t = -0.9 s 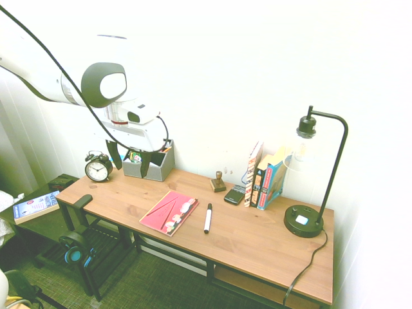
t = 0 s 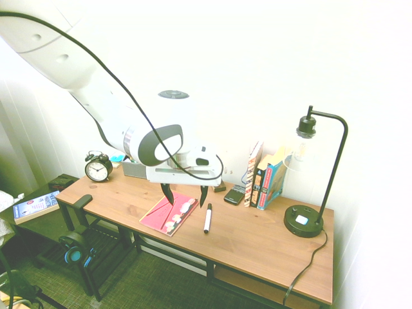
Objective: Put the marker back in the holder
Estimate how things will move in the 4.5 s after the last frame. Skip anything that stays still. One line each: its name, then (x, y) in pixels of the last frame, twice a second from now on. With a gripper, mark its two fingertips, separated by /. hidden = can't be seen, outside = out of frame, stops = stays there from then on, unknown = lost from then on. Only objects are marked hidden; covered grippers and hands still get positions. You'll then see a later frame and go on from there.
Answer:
white marker with black cap: (208, 218) (208, 218) (208, 218) (207, 218) (195, 206) (157, 163) (141, 139) (138, 144) (138, 154) (145, 157)
gripper: (201, 204)/(174, 202) (218, 221)/(194, 219) (217, 222)/(199, 221) (208, 223)/(200, 222) (204, 221)/(202, 221) (160, 179)/(158, 178) (135, 137)/(134, 135) (133, 142)/(133, 141) (136, 154)/(136, 153) (143, 156)/(143, 155)

